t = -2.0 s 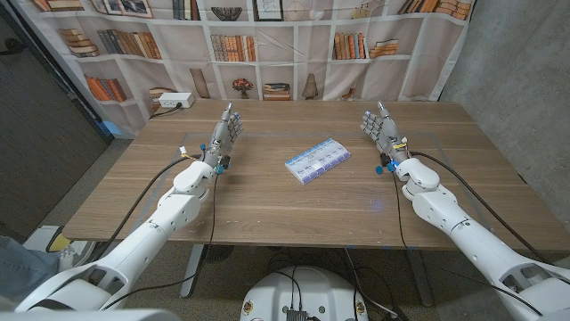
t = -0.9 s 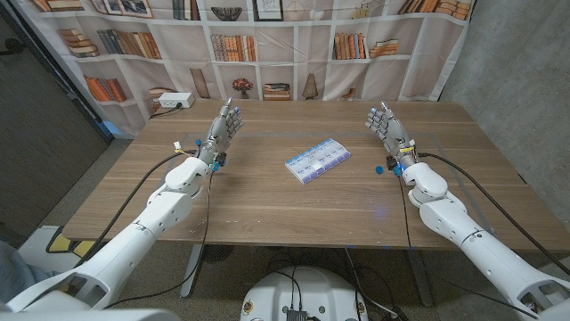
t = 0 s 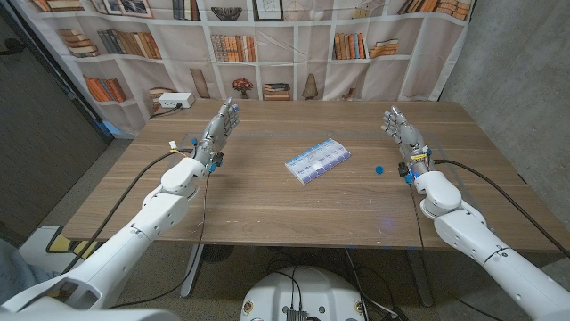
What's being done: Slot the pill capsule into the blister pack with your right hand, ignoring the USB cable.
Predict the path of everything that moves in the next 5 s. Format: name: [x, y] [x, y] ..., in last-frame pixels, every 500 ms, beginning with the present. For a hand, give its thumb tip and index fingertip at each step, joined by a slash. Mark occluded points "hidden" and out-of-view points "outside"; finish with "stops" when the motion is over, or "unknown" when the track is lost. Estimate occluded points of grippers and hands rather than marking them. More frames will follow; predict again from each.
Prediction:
left robot hand: [231, 99]/[236, 106] [235, 101]/[239, 107] [240, 99]/[244, 105] [244, 101]/[247, 108] [246, 103]/[249, 110] [245, 102]/[248, 110] [243, 101]/[246, 109] stops
right robot hand: [393, 107]/[387, 113] [398, 110]/[394, 116] [402, 114]/[400, 120] [403, 125]/[405, 125] [398, 136]/[403, 131] [391, 144]/[399, 135] [386, 150]/[393, 139] [379, 158]/[385, 146] [375, 165]/[381, 151] [375, 167]/[380, 155] [376, 169]/[380, 157]

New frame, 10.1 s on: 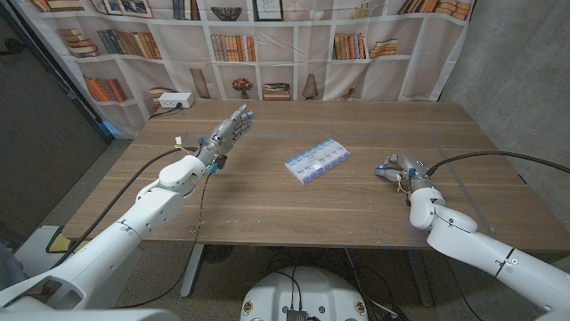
small blue round pill capsule: [379, 169] [380, 169] [378, 164] [367, 158] [356, 154] [348, 152] [340, 153] [331, 155] [324, 156] [320, 157] [317, 157]
left robot hand: [245, 104]/[250, 114] [245, 104]/[250, 113] [245, 103]/[250, 112] [245, 101]/[250, 110] [245, 99]/[251, 108] [251, 97]/[256, 106] [252, 97]/[258, 106] [251, 96]/[257, 104] [247, 95]/[254, 103] [245, 93]/[251, 102] [245, 90]/[252, 99]
right robot hand: [375, 172]/[380, 167] [376, 171]/[381, 167] [374, 167]/[379, 162] [365, 161]/[369, 156] [355, 158]/[357, 153] [346, 156]/[349, 150] [338, 157]/[341, 151] [328, 159]/[332, 153] [321, 160]/[326, 154] [316, 160]/[322, 155] [313, 160]/[318, 156]

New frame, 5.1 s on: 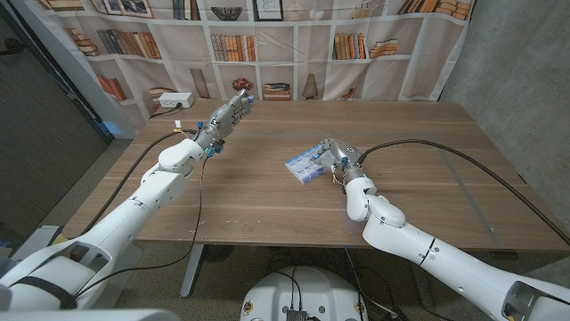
right robot hand: [313, 160]/[317, 156] [314, 162]/[319, 157] [313, 164]/[317, 159] [314, 166]/[316, 159] [314, 165]/[317, 158] [314, 164]/[317, 157] [313, 162]/[317, 153] [309, 158]/[315, 149] [305, 154]/[311, 146] stops

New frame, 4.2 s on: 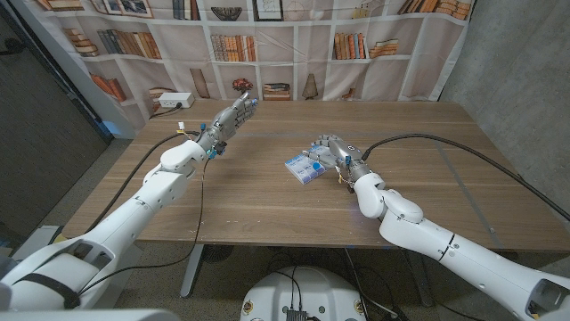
right robot hand: [304, 152]/[309, 145] [302, 153]/[308, 147] [301, 153]/[308, 148] [300, 153]/[308, 150] [301, 152]/[310, 151] [303, 153]/[312, 152] [304, 155]/[313, 153] [307, 157]/[318, 156] [309, 161]/[320, 160] [309, 167]/[321, 163] [310, 172]/[320, 165]

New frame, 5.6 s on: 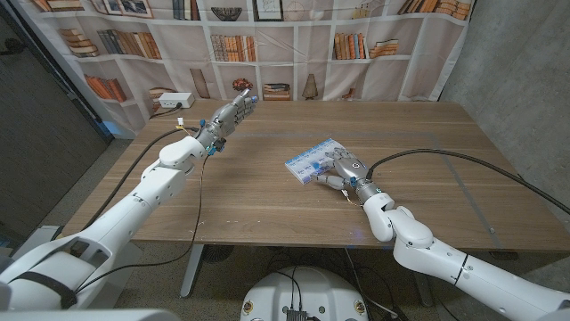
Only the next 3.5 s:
right robot hand: [312, 177]/[320, 166] [313, 177]/[320, 166] [312, 175]/[319, 166] [312, 173]/[319, 166] [312, 174]/[319, 166] [312, 175]/[320, 166] [313, 169]/[321, 158] [313, 160]/[322, 148]

